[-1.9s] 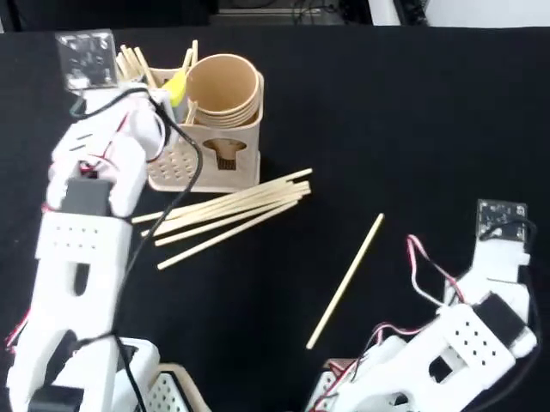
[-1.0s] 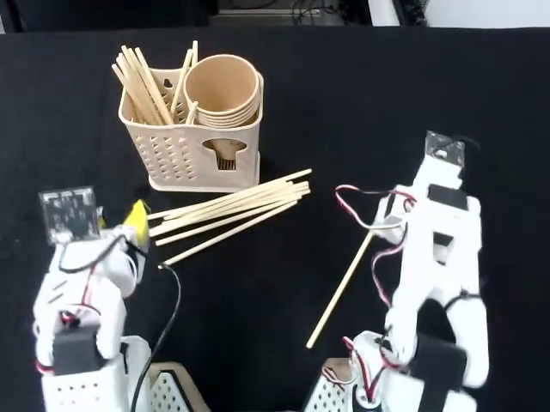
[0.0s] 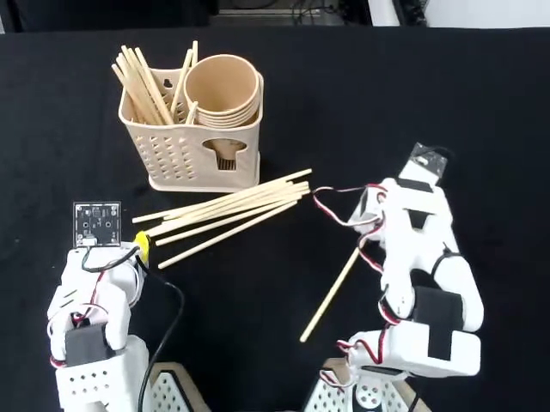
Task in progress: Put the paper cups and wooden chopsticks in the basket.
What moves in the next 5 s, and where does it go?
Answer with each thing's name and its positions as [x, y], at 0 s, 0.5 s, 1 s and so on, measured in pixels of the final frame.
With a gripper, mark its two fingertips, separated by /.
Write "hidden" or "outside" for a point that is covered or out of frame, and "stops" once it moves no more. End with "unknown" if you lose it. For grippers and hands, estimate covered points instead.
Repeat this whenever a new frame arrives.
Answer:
wooden chopstick: [342, 276] [358, 264] [292, 149] [173, 60] [148, 49] [149, 62] [151, 80] [154, 98] [155, 105] stops
left gripper: [112, 237]/[143, 232] [112, 238]/[144, 232] [109, 244]/[134, 241] [108, 245]/[132, 243] [108, 245]/[132, 243] [108, 245]/[132, 243] [130, 237]/[155, 240] [158, 226]/[184, 236] [232, 239]/[253, 263] [269, 210]/[289, 238] [268, 187]/[285, 213]
right gripper: [363, 235]/[373, 240] [376, 201]/[386, 205] [287, 91]/[300, 90] [143, 13]/[157, 13] [115, 0]/[129, 0] [121, 23]/[144, 18] [245, 45]/[278, 39] [398, 65]/[442, 60] [535, 189]/[548, 199] [460, 275]/[486, 286] [427, 288]/[453, 299]

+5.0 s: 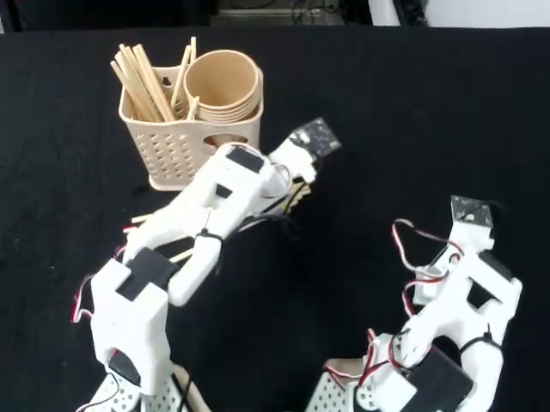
wooden chopstick: [236, 202] [237, 206] [246, 218] [236, 226] [226, 233] [233, 196] [239, 158] [222, 103] [149, 53] [142, 58] [156, 101]
wooden chopstick: [236, 208] [238, 211] [246, 221] [235, 229] [225, 237] [214, 237] [203, 238] stops
wooden chopstick: [223, 210] [223, 210] [237, 219] [230, 227] [223, 236] [225, 265] [226, 293] [216, 311] stops
wooden chopstick: [228, 234] [228, 233] [242, 225] [234, 233] [226, 240] [244, 243] [262, 247] stops
wooden chopstick: [229, 220] [229, 220] [241, 221] [232, 230] [224, 238] [230, 237] [236, 236] stops
left gripper: [268, 187]/[285, 213] [268, 187]/[285, 212] [279, 200]/[289, 213] [276, 199]/[284, 209] [273, 197]/[280, 206] [272, 150]/[281, 157] [271, 102]/[283, 108] [243, 43]/[261, 49] [121, 7]/[138, 8] [107, 0]/[123, 0] [123, 4]/[166, 5]

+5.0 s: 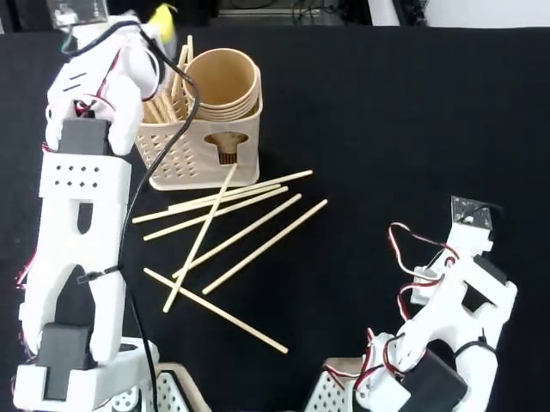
wooden chopstick: [200, 238] [200, 238] [200, 238] [200, 238] [200, 238] [200, 238] [199, 236] [189, 224] [182, 215] hidden [141, 62]
left gripper: [123, 4]/[166, 5] [150, 76]/[191, 77] [202, 202]/[240, 214] [199, 194]/[229, 205] [201, 197]/[225, 207] [204, 197]/[225, 206] [210, 195]/[227, 202] [206, 185]/[217, 190] [179, 138]/[193, 142] [124, 39]/[141, 41] [115, 12]/[138, 13]

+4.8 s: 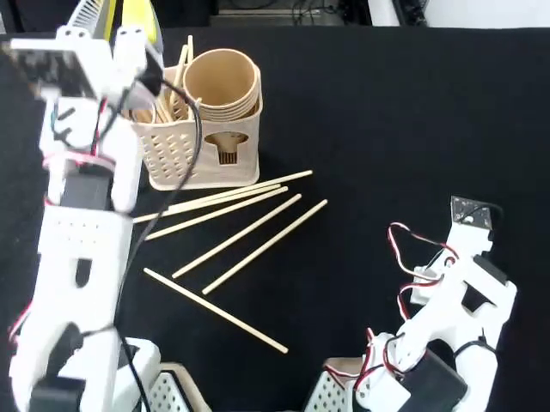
wooden chopstick: [134, 51] [151, 78] [165, 100] stops
wooden chopstick: [216, 311] [216, 311] [216, 311] [216, 311] [216, 311] [216, 311] [216, 311] [216, 311] [216, 311] [214, 317] [211, 326]
left gripper: [112, 0]/[130, 0] [120, 31]/[151, 31] [141, 78]/[181, 81] [210, 177]/[243, 194] [262, 223]/[286, 249] [278, 212]/[301, 238] [282, 199]/[306, 223] [285, 191]/[308, 213] [286, 201]/[302, 219] [288, 208]/[296, 219] [258, 186]/[267, 194]

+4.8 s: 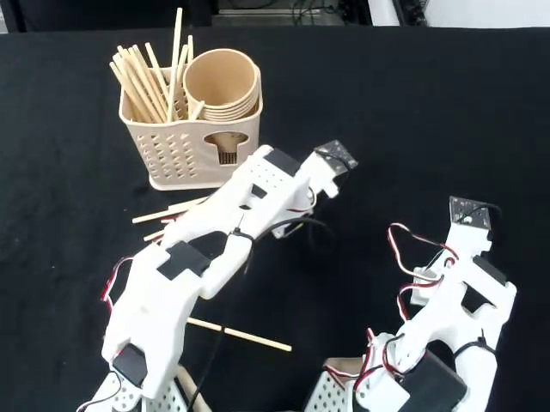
wooden chopstick: hidden hidden [137, 90] [135, 61] [145, 52] hidden hidden hidden [150, 107] stops
wooden chopstick: hidden hidden [133, 103] [131, 72] [142, 64] hidden hidden hidden [142, 123] stops
left gripper: [284, 212]/[291, 221] [218, 147]/[230, 153] [152, 82]/[169, 85] [118, 22]/[136, 23] [127, 5]/[144, 5] [136, 32]/[165, 31] [140, 91]/[181, 94] [128, 171]/[168, 176] [85, 218]/[123, 216] [50, 239]/[82, 227] [50, 240]/[79, 227]
right gripper: [425, 289]/[451, 300] [425, 289]/[451, 300] [425, 289]/[451, 300] [425, 289]/[451, 300] [425, 289]/[451, 300] [425, 289]/[451, 300] [425, 289]/[451, 300] [425, 289]/[451, 300] [406, 260]/[434, 267] [359, 187]/[391, 182] [299, 174]/[329, 169]

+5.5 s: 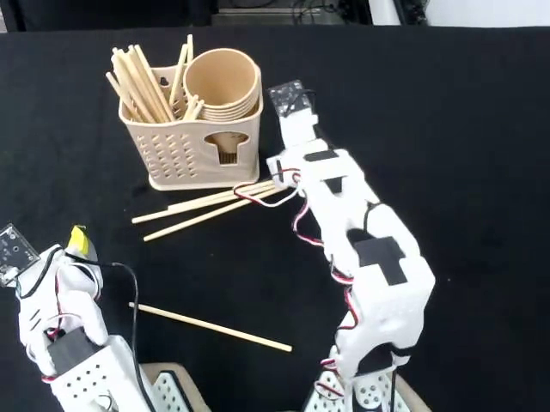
beige plastic basket: [194, 130] [186, 132] [177, 134] stops
stack of paper cups: [222, 98] [213, 102] [204, 106] stops
wooden chopstick: [151, 105] [143, 105] [136, 106] stops
wooden chopstick: [158, 102] [151, 103] [143, 104] stops
wooden chopstick: [162, 101] [156, 102] [149, 104] stops
wooden chopstick: [150, 107] [141, 108] [133, 109] stops
wooden chopstick: [142, 123] [132, 122] [123, 121] stops
wooden chopstick: [241, 190] [240, 213] [239, 237] [240, 244] [240, 244] hidden hidden [230, 243] [214, 226] [194, 205] [174, 184]
wooden chopstick: [206, 203] [207, 219] [208, 234] [208, 237] [208, 237] [208, 237] [208, 237] [206, 236] [190, 218] [170, 196] [150, 174]
wooden chopstick: [216, 213] [217, 230] [219, 246] [219, 249] [219, 249] [219, 249] [218, 248] [216, 244] [201, 226] [183, 204] [165, 181]
left gripper: [50, 240]/[79, 227] [50, 240]/[79, 227] [50, 240]/[79, 227] [46, 242]/[75, 228] [37, 248]/[65, 233] [32, 251]/[59, 236] stops
right gripper: [282, 181]/[309, 173] [280, 211]/[305, 201] [278, 241]/[302, 230] [278, 266]/[297, 249] [263, 292]/[268, 263] [239, 280]/[242, 250] [215, 261]/[220, 235] [205, 247]/[209, 233] [196, 230]/[200, 218] [186, 211]/[191, 199] [176, 192]/[181, 181]

